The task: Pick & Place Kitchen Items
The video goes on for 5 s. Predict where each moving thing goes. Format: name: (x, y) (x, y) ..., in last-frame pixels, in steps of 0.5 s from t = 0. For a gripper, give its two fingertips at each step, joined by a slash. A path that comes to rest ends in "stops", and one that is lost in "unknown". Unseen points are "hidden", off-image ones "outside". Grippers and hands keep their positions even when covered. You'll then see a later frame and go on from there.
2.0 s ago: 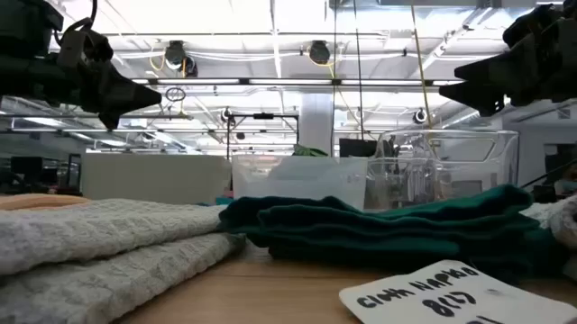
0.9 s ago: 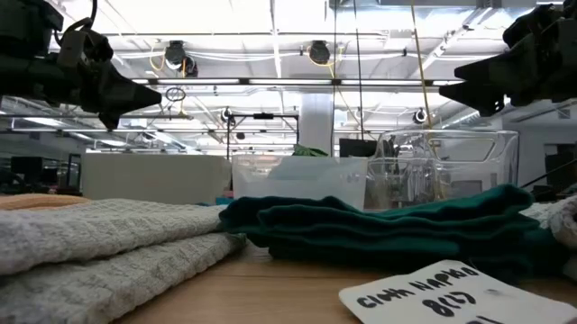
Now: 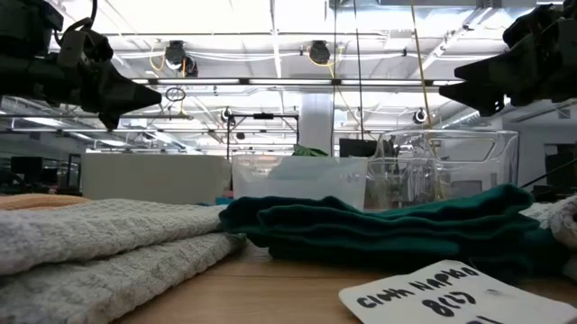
robot's left gripper: (162, 98)/(162, 96) (162, 98)/(162, 96) (162, 98)/(162, 96) (162, 98)/(162, 96) (162, 98)/(162, 96) (162, 98)/(162, 96) (162, 98)/(162, 96) (162, 97)/(162, 96) (163, 94)/(162, 92) (161, 82)/(160, 79) (93, 118)/(81, 93)

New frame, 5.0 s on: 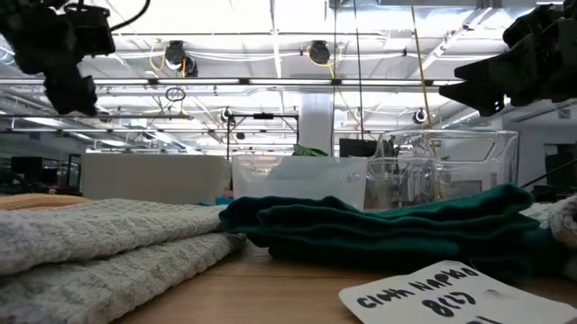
blue sponge: hidden hidden hidden hidden hidden hidden (89, 167) (158, 112) (155, 131) (152, 150) hidden
robot's left gripper: (93, 118)/(81, 93) (23, 166)/(12, 150) (6, 211)/(0, 209) (20, 222)/(2, 223) (22, 224)/(13, 225) (33, 219)/(32, 219) (107, 158)/(107, 158) (166, 105)/(166, 105) (146, 145)/(146, 146) (153, 150)/(149, 153) (166, 145)/(159, 151)

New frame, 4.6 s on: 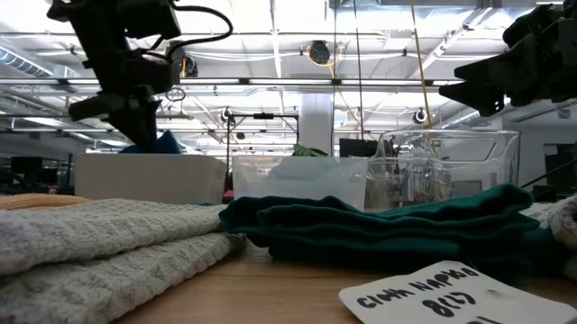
robot's left gripper: (158, 149)/(154, 152) (170, 143)/(164, 148) (206, 105)/(208, 103) (207, 117)/(204, 106) (169, 201)/(156, 202) (105, 206)/(77, 197) (110, 179)/(113, 171) (93, 208)/(109, 210) (94, 224)/(105, 228) (97, 224)/(107, 229) (100, 224)/(108, 229)

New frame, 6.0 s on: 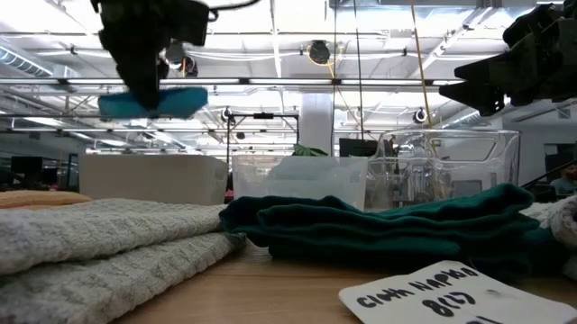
blue sponge: (153, 103) (177, 111) hidden hidden hidden hidden hidden hidden hidden hidden hidden
robot's left gripper: (154, 119)/(152, 112) (178, 121)/(174, 120) (167, 172)/(160, 172) (168, 184)/(160, 186) (172, 181)/(161, 187) (182, 169)/(175, 176) (192, 106)/(192, 99) (167, 85)/(166, 72) (159, 81)/(158, 66) (161, 85)/(159, 71) (161, 86)/(161, 73)
robot's right gripper: (450, 107)/(437, 117) (450, 107)/(437, 117) (450, 107)/(437, 117) (450, 107)/(437, 117) (450, 107)/(437, 117) (450, 107)/(437, 117) (450, 107)/(437, 117) (450, 107)/(437, 117) (450, 107)/(437, 117) (451, 91)/(437, 114) (467, 36)/(442, 71)

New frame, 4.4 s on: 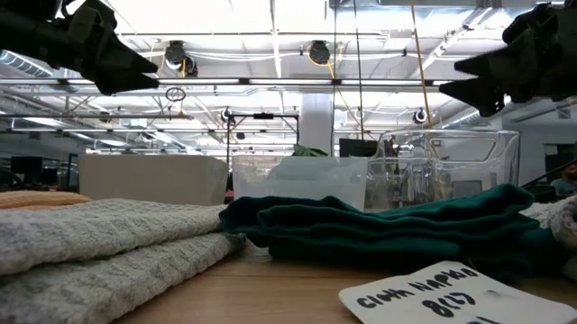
clear bin with handles: (444, 175) (444, 175) (444, 175) (444, 175) (444, 175) (439, 175) (435, 175) stops
robot's right gripper: (450, 99)/(437, 114) (462, 56)/(441, 89) (534, 81)/(483, 106) outside/(531, 178) outside/(546, 205) outside/(535, 215) outside outside outside outside outside

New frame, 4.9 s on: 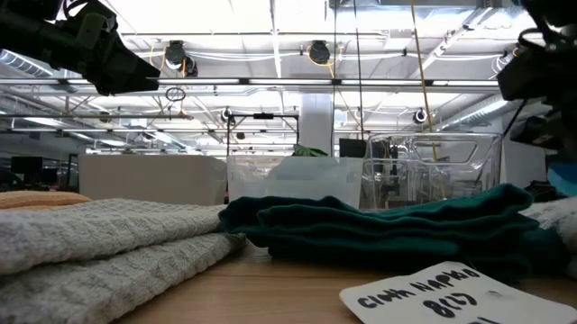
blue sponge: (570, 182) (567, 152) (535, 109) (484, 57) (431, 18) (372, 31) (346, 53) (338, 71) (326, 75) (320, 64) (320, 60)
off-white knitted cloth: (558, 221) (559, 210) (559, 210) (558, 219) (557, 226) stops
robot's left gripper: (160, 87)/(162, 75) (160, 87)/(162, 75) (160, 87)/(162, 75) (160, 87)/(162, 75) (162, 83)/(163, 72) (167, 56)/(167, 32) (184, 66)/(185, 37) (233, 56)/(229, 29) (290, 56)/(296, 35) (304, 61)/(314, 47) (304, 67)/(313, 56)
robot's right gripper: outside (574, 166)/(572, 167) (566, 141)/(565, 142) (481, 70)/(479, 71) (423, 40)/(423, 41) (382, 52)/(381, 53) (357, 79)/(357, 79) (350, 91)/(351, 91) (339, 94)/(339, 94) (333, 77)/(333, 78) (333, 80)/(333, 80)

